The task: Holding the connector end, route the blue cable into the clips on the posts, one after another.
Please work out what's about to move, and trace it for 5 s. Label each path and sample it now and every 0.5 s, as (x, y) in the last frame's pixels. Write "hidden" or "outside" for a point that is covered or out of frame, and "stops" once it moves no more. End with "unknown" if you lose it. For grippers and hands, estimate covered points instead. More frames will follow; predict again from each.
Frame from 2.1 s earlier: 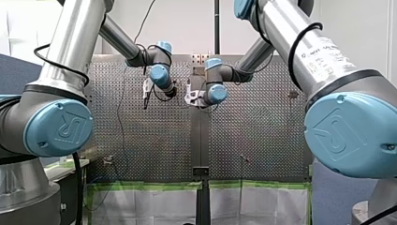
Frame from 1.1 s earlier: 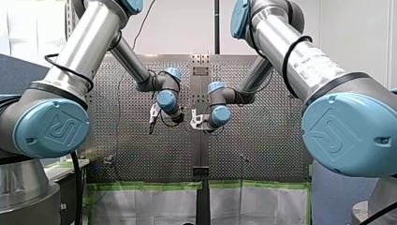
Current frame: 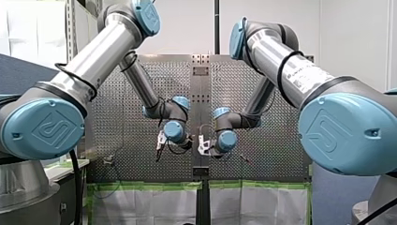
blue cable with connector: (145, 121) (147, 121) (150, 121) (152, 122) (154, 122) (156, 121) (159, 120) (160, 120) (162, 121) stops
robot's left gripper: (190, 143) (192, 154) (194, 168) (200, 175) (203, 186) (216, 180) (223, 179) (234, 170) (235, 165) stops
robot's right gripper: (215, 154) (219, 161) (223, 169) (230, 174) (237, 174) (245, 168) (253, 163) (257, 161) (261, 162) (269, 159) (264, 168)

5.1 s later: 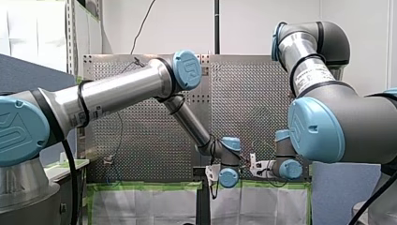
robot's left gripper: (236, 165) (235, 168) (239, 167) (240, 163) (243, 164) (241, 164) (240, 163) (244, 161) (241, 161) (239, 160) (238, 161)
robot's right gripper: (263, 168) (263, 163) (271, 163) (270, 170) (278, 170) (278, 169) (278, 166) (275, 165) (276, 163) (277, 160) (279, 158)

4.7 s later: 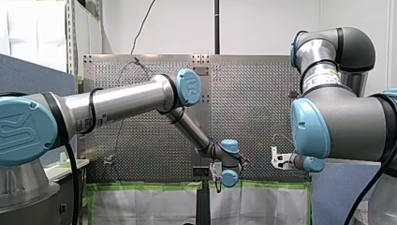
robot's left gripper: (239, 160) (238, 162) (239, 157) (237, 157) (233, 154) (232, 153) (231, 155) (230, 156) (231, 162) (236, 155) (244, 152)
robot's right gripper: (279, 160) (278, 157) (275, 154) (277, 150) (275, 146) (276, 151) (278, 154) (278, 156) stops

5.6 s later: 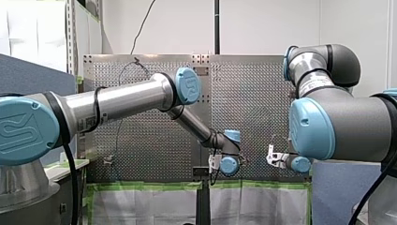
robot's left gripper: (238, 160) (241, 161) (244, 165) (246, 162) (246, 163) (246, 164) (246, 165) (247, 164) (251, 150) (250, 135) (241, 130)

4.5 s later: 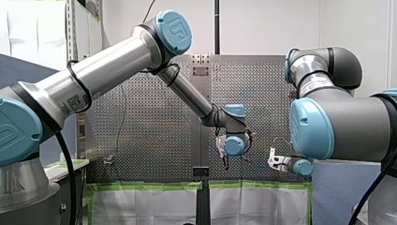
robot's left gripper: (250, 135) (241, 130) (231, 123) (224, 116) (223, 105) (212, 97) (203, 103) (196, 117) (187, 127) (181, 132) (181, 132)

